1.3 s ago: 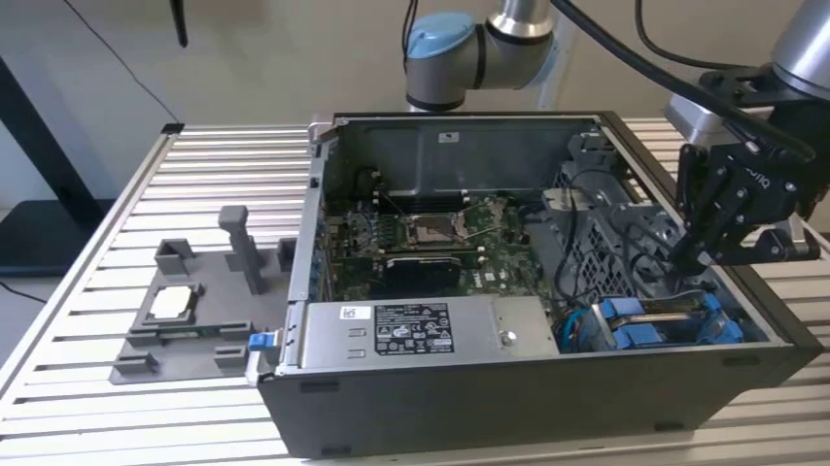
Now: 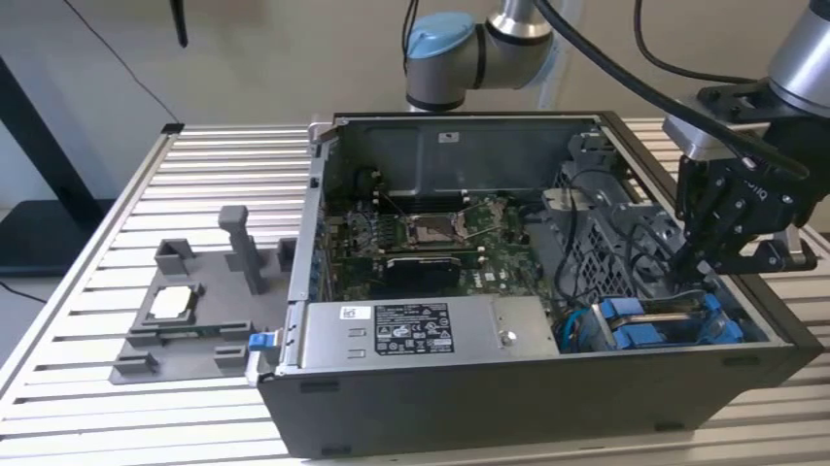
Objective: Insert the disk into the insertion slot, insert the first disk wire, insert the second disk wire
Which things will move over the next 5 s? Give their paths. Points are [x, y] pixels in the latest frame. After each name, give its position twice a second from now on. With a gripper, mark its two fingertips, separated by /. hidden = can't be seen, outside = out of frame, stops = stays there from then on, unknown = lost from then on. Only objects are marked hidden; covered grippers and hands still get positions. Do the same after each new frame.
gripper: [684, 273]/[689, 281] [684, 274]/[689, 282] [685, 277]/[690, 285] [686, 281]/[692, 289] [687, 284]/[692, 292] [686, 287]/[691, 296] [685, 290]/[690, 298] stops

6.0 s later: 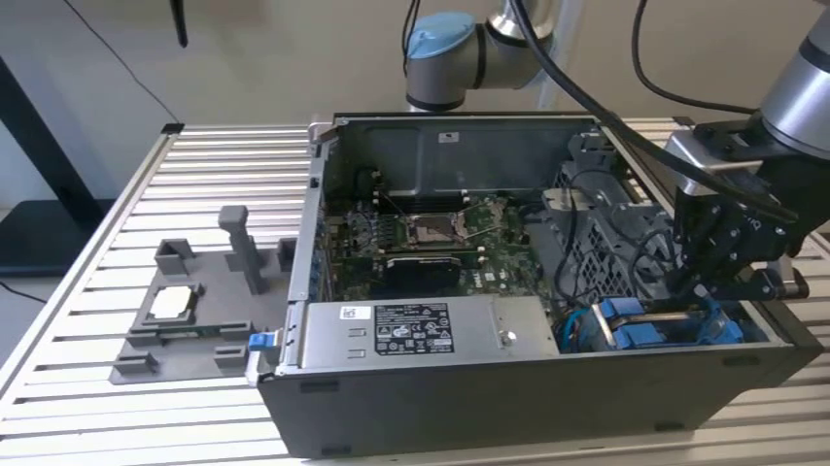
gripper: [681, 296]/[686, 304] [679, 293]/[688, 307] [687, 281]/[697, 296] [699, 264]/[709, 279] [708, 251]/[719, 266] [709, 250]/[720, 265] [716, 250]/[727, 265] [727, 248]/[738, 263] stops

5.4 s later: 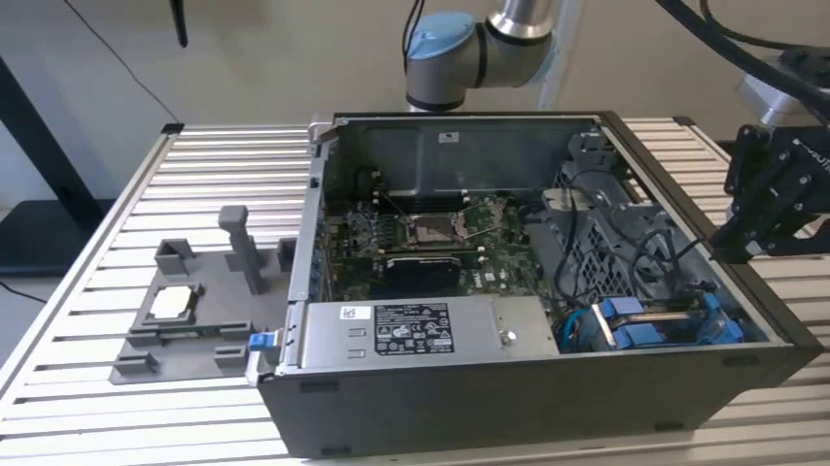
gripper: [725, 247]/[734, 262] [724, 248]/[732, 263] [724, 247]/[731, 262] [722, 246]/[728, 259] [721, 247]/[724, 254] [718, 247]/[720, 252] [718, 249]/[718, 249] [717, 243]/[722, 255] [720, 240]/[727, 259] [723, 242]/[731, 261] [728, 242]/[735, 261]

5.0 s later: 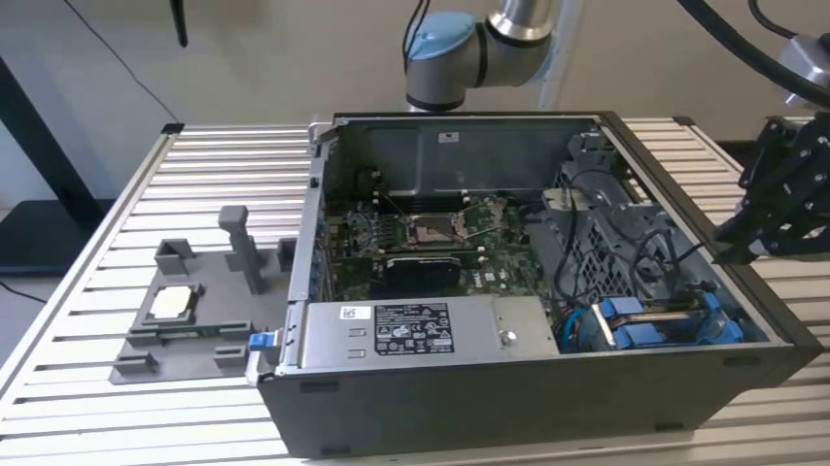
black disk cable: [660, 259] [660, 259] [660, 259] [660, 259] [659, 258] [657, 256] [654, 254] [648, 251] [641, 243] stops
gripper: [728, 242]/[735, 261] [729, 243]/[736, 262] [728, 244]/[735, 264] [726, 245]/[732, 265] [725, 245]/[728, 256] [723, 245]/[725, 253] [717, 244]/[718, 250] [709, 236]/[710, 242] [696, 227]/[697, 232] [683, 224]/[684, 229] [679, 228]/[681, 233]

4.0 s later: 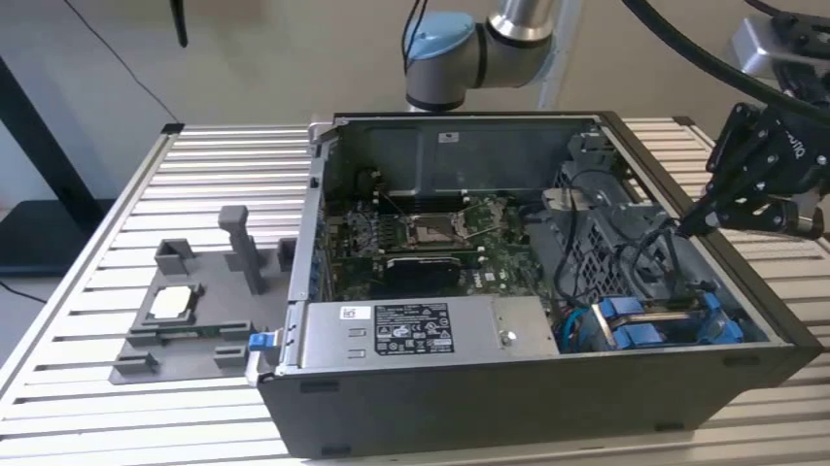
gripper: [696, 227]/[697, 232] [683, 224]/[684, 229] [679, 228]/[681, 233] [677, 230]/[678, 235] [677, 235]/[679, 240] [679, 243]/[681, 248] [674, 250]/[677, 255] [673, 255]/[676, 260] [674, 261]/[677, 266] stops

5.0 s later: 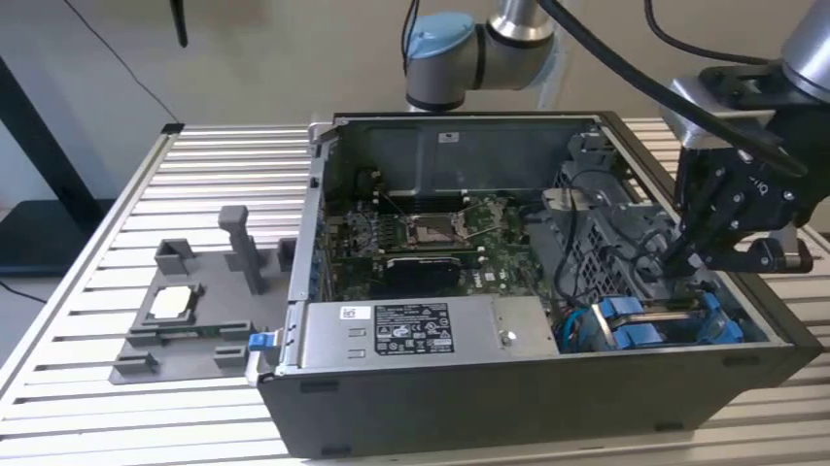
gripper: [677, 266]/[680, 272] [678, 268]/[681, 274] [679, 270]/[682, 275] [679, 270]/[682, 276] [673, 276]/[676, 282] [674, 283]/[677, 289] stops

